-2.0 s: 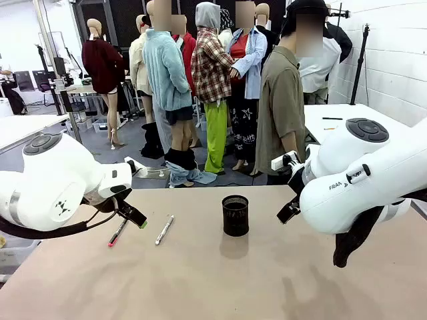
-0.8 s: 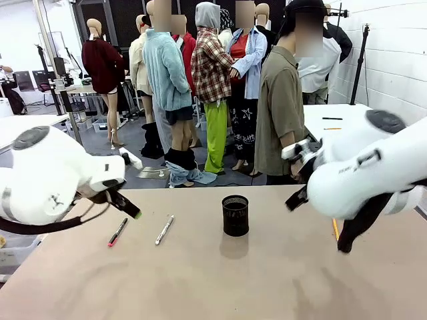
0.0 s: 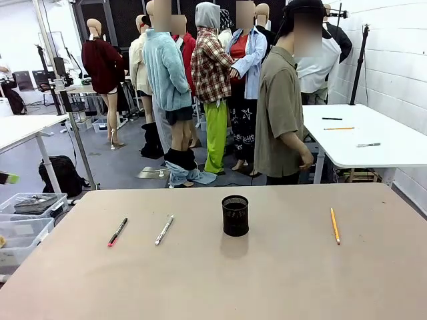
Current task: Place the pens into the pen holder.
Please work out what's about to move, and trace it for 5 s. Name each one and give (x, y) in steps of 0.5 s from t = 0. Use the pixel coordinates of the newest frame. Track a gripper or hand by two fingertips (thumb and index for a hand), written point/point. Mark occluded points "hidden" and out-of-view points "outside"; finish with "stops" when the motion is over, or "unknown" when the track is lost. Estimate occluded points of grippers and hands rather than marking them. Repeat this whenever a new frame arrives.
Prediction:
hand on the left: (308, 166)/(300, 168) (308, 164)/(301, 166) (320, 131)/(312, 133) (361, 127)/(366, 131) outside outside (337, 103)/(338, 107) (323, 108)/(323, 113) (322, 106)/(324, 111) (331, 116)/(334, 120) outside
robot's left gripper: (18, 181)/outside (8, 182)/outside stops
robot's right gripper: outside outside (414, 136)/(388, 145) (375, 157)/(357, 172) (370, 191)/(345, 202) (373, 196)/(346, 205) (364, 210)/(337, 217) (350, 225)/(324, 228) (350, 228)/(324, 229) (343, 232)/(329, 232) (336, 231)/(334, 232)

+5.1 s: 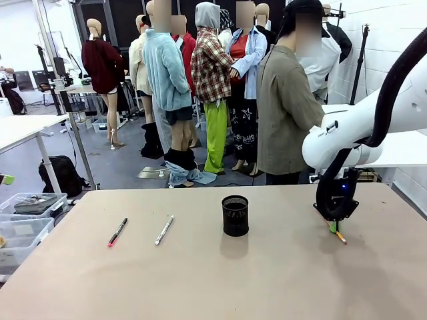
yellow pencil with eraser: (332, 227) (317, 205) (288, 173) (265, 165) (241, 161) (218, 174) (219, 186) (222, 197) (230, 210) stops
yellow pencil: hidden hidden hidden hidden hidden (328, 119) hidden hidden hidden (316, 113) (316, 117)
hand on the left: outside outside outside outside outside (337, 117)/(334, 120) (335, 115)/(331, 118) (328, 112)/(324, 115) outside (320, 130)/(316, 135) (260, 162)/(254, 165)
robot's right gripper: (337, 231)/(334, 231) (332, 214)/(331, 214) (299, 182)/(298, 183) (252, 166)/(251, 167) (247, 169)/(247, 170) (224, 183)/(225, 184) (224, 193)/(224, 195) (225, 200)/(226, 203) (244, 187)/(246, 198) (340, 189)/(335, 199) outside/(411, 229)

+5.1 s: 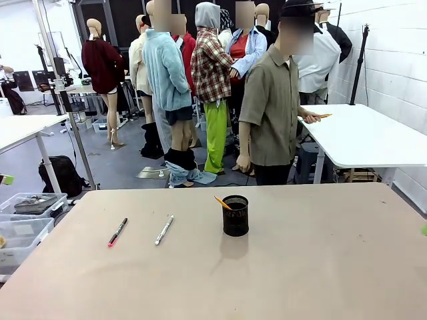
black pen with red cap: (117, 232) (117, 232) (117, 232) (117, 232) (117, 232) (117, 232) (117, 232) (117, 232) (117, 232) (118, 232) (129, 219)
yellow pencil: (316, 117) (300, 122) (278, 130) (285, 141) (291, 152) (291, 158) (280, 161) (273, 164) (273, 163) (267, 162) (255, 157)
black pen: (312, 118) (297, 123) (278, 131) (284, 142) (290, 154) (290, 159) (280, 162) (272, 165) (272, 165) (267, 164) (255, 160)
grey pen with blue end: (310, 119) (296, 124) (277, 131) (284, 142) (291, 154) (291, 159) (281, 162) (273, 165) (274, 165) (268, 164) (255, 159)
hand on the left: (248, 169)/(242, 171) (245, 175)/(240, 177) (223, 177)/(219, 179) (225, 179)/(221, 182) (226, 182)/(222, 184) (223, 186)/(219, 188) (211, 193)/(208, 196) (200, 197)/(196, 201) (197, 199)/(193, 203) (215, 188)/(212, 193) (248, 166)/(249, 172)
hand on the right: (319, 115)/(318, 120) (301, 121)/(302, 126) (275, 129)/(280, 133) (281, 140)/(285, 145) (287, 151)/(291, 156) (286, 157)/(290, 162) (274, 161)/(279, 166) (266, 163)/(272, 169) (267, 164)/(272, 169) (261, 163)/(266, 168) (249, 156)/(255, 165)
robot's left gripper: (10, 182)/outside (13, 179)/outside (71, 155)/(51, 142) (90, 163)/(71, 150) (113, 201)/(94, 190) (116, 205)/(97, 194) (125, 232)/(108, 222) (123, 238)/(105, 231) (123, 238)/(110, 232) (118, 236)/(113, 234) (126, 227)/(124, 225)

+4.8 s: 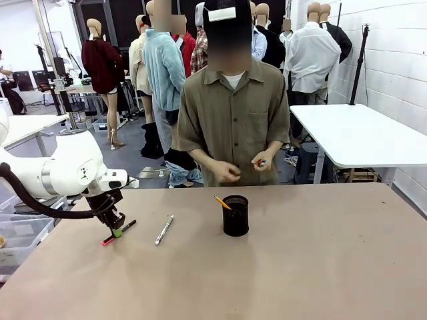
black pen with red cap: (119, 233) (144, 203) (166, 195) (179, 195) (129, 183) (61, 186) (107, 170) (185, 164) (195, 162) (217, 166) (232, 178)
yellow pencil: (260, 161) (249, 154) (249, 156) (239, 159) (237, 183) (238, 202) (241, 206) stops
black pen: (260, 163) (250, 157) (250, 158) (239, 163) (237, 186) (236, 208) (236, 217) stops
grey pen with blue end: (262, 163) (248, 156) (247, 158) (236, 161) (235, 185) (235, 205) (236, 211) stops
hand on the left: (240, 173)/(238, 178) (257, 157)/(260, 164) (257, 150)/(255, 157) (251, 159)/(245, 164) (252, 183)/(245, 186) (252, 183)/(246, 187) (239, 162)/(233, 165) (209, 183)/(205, 187) (201, 195)/(197, 199) (200, 196)/(197, 200) (208, 195)/(204, 199)
hand on the right: (254, 161)/(260, 167) (247, 153)/(251, 165) (264, 168)/(264, 176) (291, 188)/(294, 193) (289, 189)/(292, 194) (289, 189)/(291, 194) (288, 190)/(290, 194) (282, 191)/(285, 196) (280, 192)/(282, 197) (279, 192)/(282, 197) (283, 191)/(286, 195)
robot's left gripper: (118, 235)/(116, 234) (145, 201)/(144, 199) (164, 202)/(164, 201) (186, 203)/(186, 202) (131, 189)/(131, 187) (48, 197)/(49, 195) (107, 180)/(108, 178) (191, 169)/(192, 167) (192, 169)/(192, 167) (219, 173)/(220, 171) (234, 188)/(235, 187)

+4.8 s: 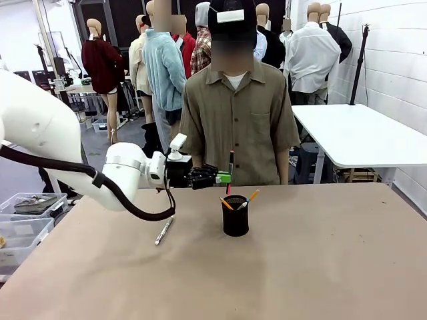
black pen with red cap: (230, 172) (236, 187) (235, 208) (235, 216) stops
hand on the left: (203, 196)/(199, 200) (215, 194)/(211, 198) (221, 191)/(217, 195) stops
hand on the right: (280, 191)/(283, 196) (288, 189)/(292, 194) stops
robot's left gripper: (231, 181)/(231, 179) (236, 194)/(236, 193) (237, 196)/(238, 194) (230, 192)/(233, 183) (181, 172)/(178, 161) (159, 179)/(149, 170) (167, 202)/(156, 195) (168, 218)/(156, 210) (174, 225)/(162, 217) (173, 234)/(162, 226) (167, 233)/(162, 229)

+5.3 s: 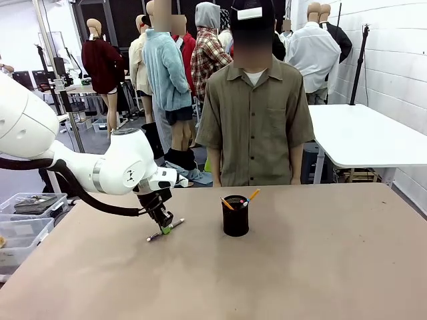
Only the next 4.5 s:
white pen: (165, 230) (184, 211) (202, 191) (221, 172) (230, 176) (238, 182) (238, 198) (239, 211) stops
robot's left gripper: (166, 232)/(164, 231) (194, 204)/(192, 203) (211, 161)/(210, 160) (222, 177)/(222, 176) (235, 178)/(235, 177) (238, 186)/(237, 184) (237, 193)/(237, 189) (211, 184)/(210, 175) (156, 197)/(150, 186) (127, 216)/(118, 206)

